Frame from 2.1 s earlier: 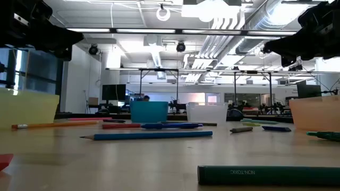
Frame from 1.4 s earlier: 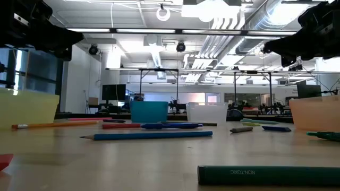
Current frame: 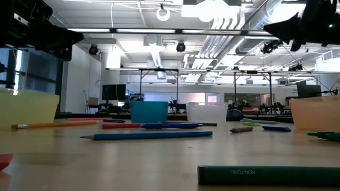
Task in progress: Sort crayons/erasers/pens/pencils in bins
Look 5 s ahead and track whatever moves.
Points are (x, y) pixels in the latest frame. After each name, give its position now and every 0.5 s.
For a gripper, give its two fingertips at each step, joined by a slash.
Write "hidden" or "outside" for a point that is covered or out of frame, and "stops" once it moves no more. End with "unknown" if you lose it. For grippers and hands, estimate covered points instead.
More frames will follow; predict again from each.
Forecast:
light teal pen: (259, 121) (259, 121) (259, 121) (259, 121) (259, 121) (259, 121) (259, 121) (259, 120) (242, 99) (216, 76) (202, 92)
robot's right gripper: (263, 28)/(263, 29) (258, 42)/(259, 42) (247, 56)/(247, 56) (240, 71)/(240, 71) (243, 95)/(244, 95) (248, 110)/(252, 109) (247, 122)/(250, 122) (248, 122)/(248, 122) (237, 97)/(237, 97) (204, 63)/(205, 63) (197, 92)/(198, 92)

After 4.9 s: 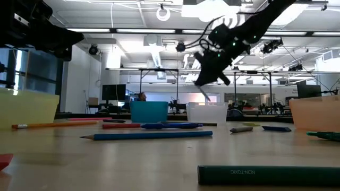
robot's left gripper: (84, 36)/(84, 36) (84, 36)/(84, 36) (84, 36)/(84, 36) (84, 36)/(84, 36) (85, 25)/(85, 25) (84, 19)/(84, 19) (102, 37)/(102, 37) (118, 53)/(118, 53) (121, 77)/(120, 76) (119, 112)/(119, 112) (116, 124)/(115, 124)
robot's right gripper: (196, 85)/(197, 86) (199, 104)/(200, 105) (198, 111)/(199, 111) (203, 99)/(205, 99) (201, 69)/(201, 69) (208, 63)/(208, 63) (208, 58)/(208, 58) (208, 56)/(208, 56) (210, 46)/(210, 46) stops

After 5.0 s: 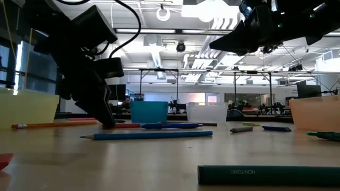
red pencil: (124, 126) (124, 126) (124, 113) (124, 101) (127, 76) (133, 43) (139, 10) (137, 7) (137, 6) (138, 2) (139, 2)
dark green crayon: (270, 176) (270, 176) (270, 176) (270, 176) (270, 176) (270, 176) (270, 176) (270, 175) (268, 169) stops
robot's left gripper: (116, 124)/(115, 124) (110, 126)/(110, 127) (109, 125)/(109, 125) (107, 105)/(107, 105) (124, 84)/(124, 84) (135, 42)/(135, 41) (135, 19)/(134, 18) (134, 15)/(133, 15) (133, 14)/(133, 13) (136, 5)/(136, 5) (137, 4)/(137, 4)
robot's right gripper: (210, 45)/(210, 45) (210, 45)/(210, 45) (210, 45)/(210, 45) (210, 47)/(210, 47) (214, 55)/(214, 55) (210, 42)/(210, 42) (172, 22)/(173, 26) outside/(154, 7) outside outside outside

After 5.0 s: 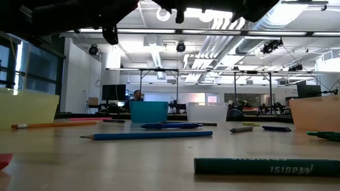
red pencil: (139, 2) (148, 3) (149, 3) (169, 5) (247, 27) (311, 71) hidden hidden hidden hidden hidden
robot's left gripper: (137, 4)/(137, 4) (146, 9)/(146, 8) (147, 11)/(145, 6) (147, 20)/(145, 13) (146, 19)/(144, 12) (146, 21)/(144, 15) (146, 21)/(144, 15) (146, 21)/(144, 15) (147, 27)/(146, 22) (147, 41)/(147, 41) (145, 47)/(145, 47)
robot's right gripper: outside outside outside outside (236, 31)/(236, 31) (292, 73)/(292, 73) (314, 112)/(314, 112) (314, 115)/(317, 114) (304, 76)/(304, 75) (248, 61)/(248, 61) (213, 66)/(213, 66)

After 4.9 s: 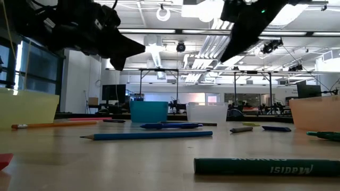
yellow eraser: (251, 124) (251, 124) (251, 124) (251, 124) (251, 124) (251, 124) (251, 124) (251, 121) (240, 110) (220, 92) (203, 78)
robot's left gripper: (145, 48)/(145, 48) (144, 46)/(144, 46) (141, 44)/(141, 44) (139, 53)/(139, 53) (139, 53)/(139, 53) (140, 54)/(140, 54) (140, 54)/(140, 54) (142, 49)/(142, 49) (146, 47)/(146, 46) (158, 58)/(158, 51) (180, 62)/(181, 54)
robot's right gripper: (220, 62)/(220, 62) (213, 75)/(213, 75) (244, 89)/(244, 89) (251, 114)/(251, 114) (251, 117)/(252, 117) (249, 119)/(254, 119) (251, 127)/(257, 126) (251, 125)/(254, 125) (241, 105)/(243, 105) (213, 82)/(214, 81) (205, 79)/(205, 76)

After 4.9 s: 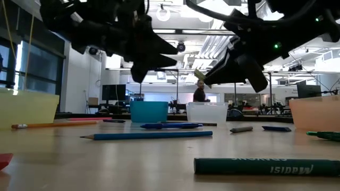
yellow eraser: (203, 79) (201, 74) (199, 69) (167, 66) (117, 63) (67, 61) hidden hidden hidden hidden hidden
robot's left gripper: (176, 62)/(177, 53) (190, 64)/(192, 55) (196, 68)/(198, 62) (195, 69)/(195, 69) (160, 57)/(160, 57) (76, 49)/(76, 49) (9, 73)/(9, 72) (3, 97)/(2, 97) (12, 90)/(6, 87) (72, 55)/(69, 52) (94, 95)/(94, 95)
robot's right gripper: (206, 80)/(206, 77) (202, 72)/(202, 69) (202, 71)/(202, 68) (203, 71)/(203, 65) (204, 72)/(206, 63) (203, 71)/(203, 68) (202, 71)/(202, 71) (202, 71)/(202, 71) (202, 72)/(202, 72) (200, 75)/(200, 75) (196, 79)/(196, 79)

